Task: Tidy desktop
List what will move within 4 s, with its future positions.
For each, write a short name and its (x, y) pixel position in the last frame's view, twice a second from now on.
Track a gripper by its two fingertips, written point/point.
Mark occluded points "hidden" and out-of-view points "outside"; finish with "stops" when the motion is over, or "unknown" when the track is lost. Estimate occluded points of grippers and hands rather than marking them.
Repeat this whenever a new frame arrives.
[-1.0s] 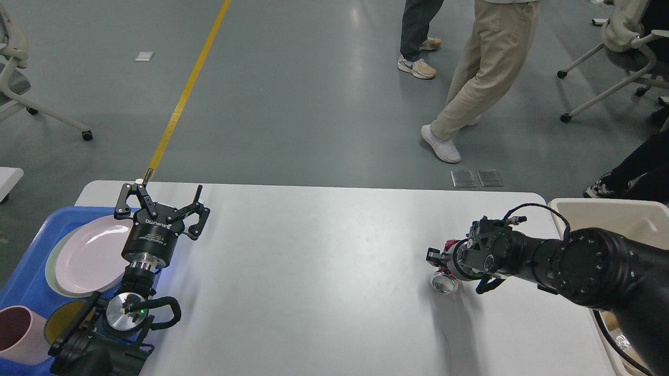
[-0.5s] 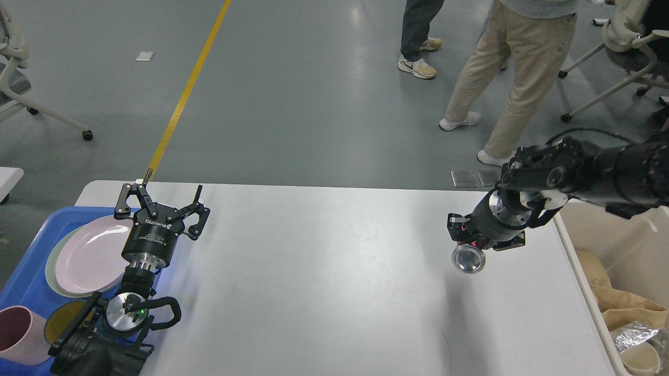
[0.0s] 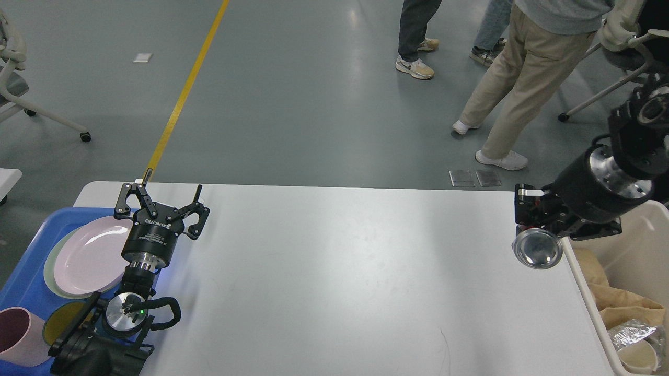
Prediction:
red soda can: (537, 242) hidden hidden hidden hidden (618, 328) hidden hidden hidden
robot's right gripper: (526, 236)/(526, 236) (624, 231)/(624, 231) outside (668, 328)/(668, 328) (651, 312)/outside outside (627, 132)/(594, 168) (574, 150)/(532, 174) (567, 158)/(526, 181)

